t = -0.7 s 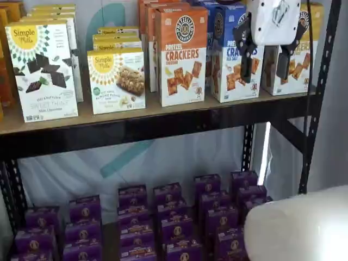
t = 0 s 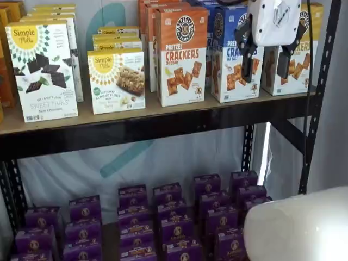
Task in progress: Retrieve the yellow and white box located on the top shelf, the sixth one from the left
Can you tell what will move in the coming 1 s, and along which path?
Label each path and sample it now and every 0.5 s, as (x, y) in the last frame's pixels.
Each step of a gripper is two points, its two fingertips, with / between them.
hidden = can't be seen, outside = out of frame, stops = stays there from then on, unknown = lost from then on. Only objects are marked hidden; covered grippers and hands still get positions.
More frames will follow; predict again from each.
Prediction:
white gripper with black fingers: (248, 82)/(284, 78) (258, 75)/(292, 72) (272, 70)/(305, 67)

